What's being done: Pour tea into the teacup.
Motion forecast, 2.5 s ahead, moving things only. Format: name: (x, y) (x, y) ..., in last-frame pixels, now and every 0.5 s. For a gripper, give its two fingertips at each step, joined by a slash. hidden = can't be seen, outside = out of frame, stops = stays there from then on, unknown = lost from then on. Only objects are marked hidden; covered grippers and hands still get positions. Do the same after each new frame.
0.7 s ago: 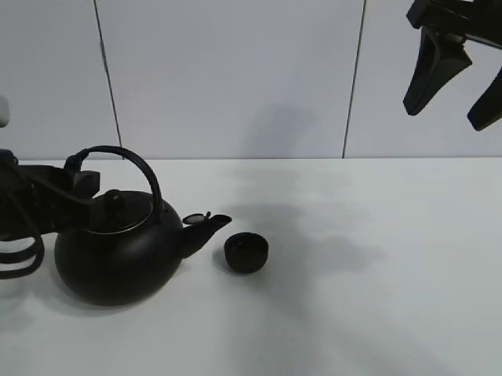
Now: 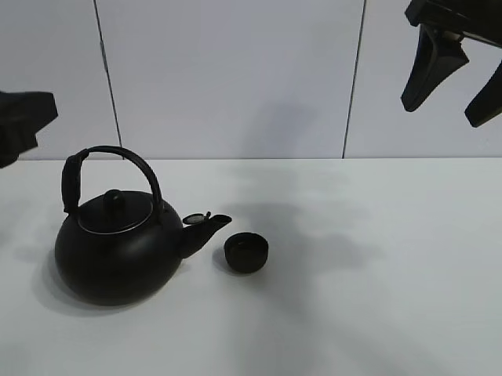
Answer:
left gripper: (36, 144)/(56, 114) (101, 72)/(151, 51) (145, 88)/(213, 64) (128, 112)/(197, 84) (126, 118)/(197, 88) (123, 122)/(194, 95)
right gripper: (409, 110)/(474, 126) (409, 110)/(474, 126) (412, 116)/(478, 132) (415, 122)/(482, 138) (414, 122)/(482, 138) (395, 110)/(462, 135)

